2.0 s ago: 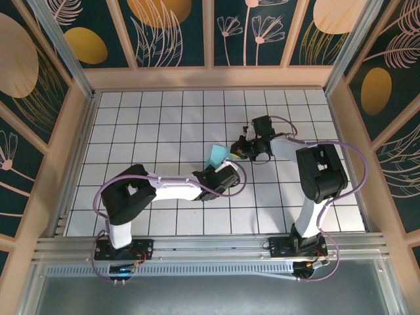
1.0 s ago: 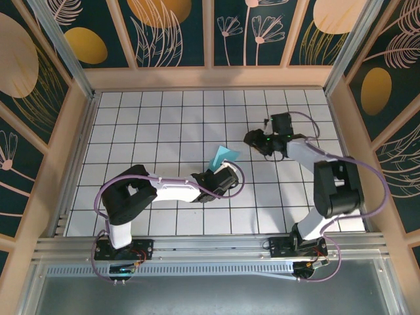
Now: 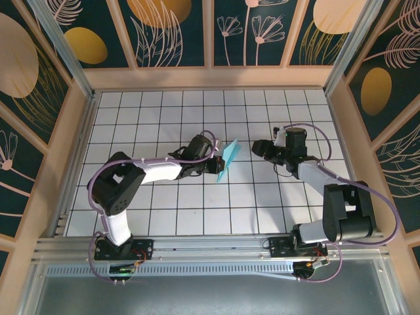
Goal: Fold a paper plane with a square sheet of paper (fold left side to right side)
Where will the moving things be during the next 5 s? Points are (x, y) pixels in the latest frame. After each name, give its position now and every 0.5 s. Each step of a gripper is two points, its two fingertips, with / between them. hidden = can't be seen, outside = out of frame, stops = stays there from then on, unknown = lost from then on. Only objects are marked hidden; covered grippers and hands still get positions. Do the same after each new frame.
light blue paper: (228, 158) (229, 161) (233, 164) stops
robot's left gripper: (224, 166)/(224, 166) (229, 170)/(229, 170) (232, 171)/(232, 171) (234, 171)/(234, 171) (235, 170)/(235, 170) (235, 171)/(235, 171) (232, 173)/(235, 171) (230, 170)/(234, 167) (229, 166)/(231, 164) stops
robot's right gripper: (252, 147)/(259, 151) (244, 152)/(251, 156) (240, 154)/(246, 158) (237, 156)/(243, 160) (236, 156)/(242, 160) (234, 157)/(239, 161) stops

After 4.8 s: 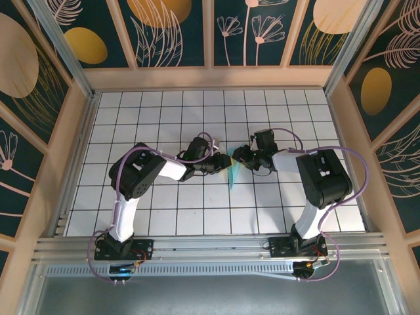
robot's right gripper: (233, 158)/(238, 161) (233, 157)/(238, 161) (233, 157)/(238, 161) (232, 158)/(237, 161) (233, 157)/(238, 161) (235, 156)/(241, 160) (242, 154)/(242, 154) (239, 154)/(239, 154) (238, 155)/(238, 155) stops

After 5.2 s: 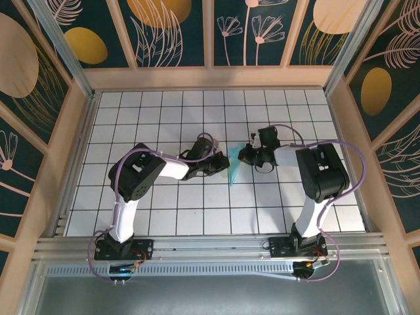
robot's left gripper: (228, 164)/(228, 164) (219, 157)/(221, 156) (237, 165)/(237, 165) (236, 171)/(236, 171) (233, 173)/(233, 173) (232, 174)/(232, 174) (230, 174)/(230, 174) (226, 176)/(226, 176) stops
robot's right gripper: (239, 158)/(239, 158) (239, 158)/(239, 158) (239, 158)/(239, 158) (239, 158)/(239, 158) (238, 158)/(239, 158) (237, 155)/(238, 155) (242, 154)/(242, 155) (230, 160)/(231, 160) (230, 158)/(230, 158) (231, 156)/(231, 156) (237, 148)/(237, 148)

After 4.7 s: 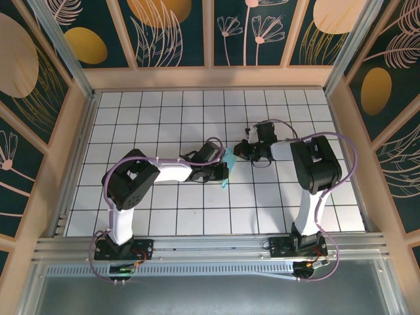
robot's right gripper: (233, 153)/(234, 153) (241, 144)/(241, 144) (246, 144)/(246, 144) (229, 160)/(229, 160) (228, 166)/(228, 166) stops

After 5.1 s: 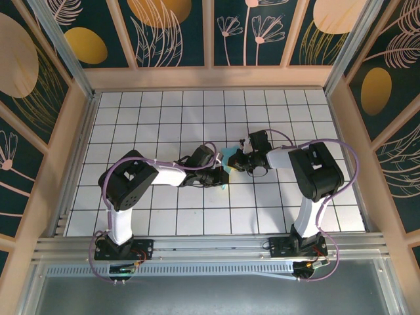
robot's left gripper: (229, 182)/(229, 181) (229, 183)/(230, 182) (229, 185)/(230, 185) (229, 187)/(229, 187) (230, 189)/(230, 189) (229, 193)/(230, 193) (227, 176)/(228, 176) (229, 177)/(229, 177) (229, 178)/(229, 178) (229, 178)/(229, 178) (233, 168)/(233, 168)
robot's right gripper: (228, 166)/(228, 166) (227, 166)/(227, 166) (227, 166)/(227, 166) (227, 166)/(227, 166) (227, 166)/(227, 166) (227, 166)/(227, 166) (226, 166)/(226, 166) (226, 166)/(226, 166) (229, 157)/(229, 157) stops

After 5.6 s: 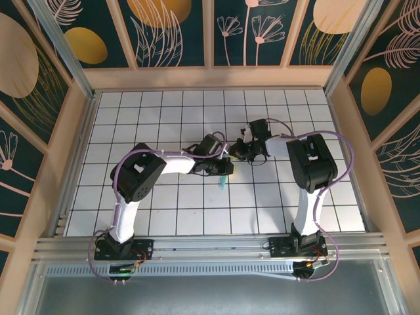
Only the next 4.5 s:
robot's left gripper: (232, 172)/(232, 172) (230, 177)/(230, 177) (228, 184)/(228, 184) (226, 192)/(226, 192) (216, 173)/(220, 173) (175, 155)/(192, 152) (161, 160)/(180, 155) (159, 160)/(178, 155) (158, 161)/(178, 155) (156, 160)/(177, 153)
robot's right gripper: (230, 155)/(230, 155) (230, 155)/(230, 155) (229, 156)/(229, 156) (229, 156)/(229, 156) (230, 140)/(234, 142) (225, 142)/(238, 143) (218, 159)/(232, 156) (223, 160)/(233, 158) (229, 160)/(233, 159) (232, 152)/(232, 152)

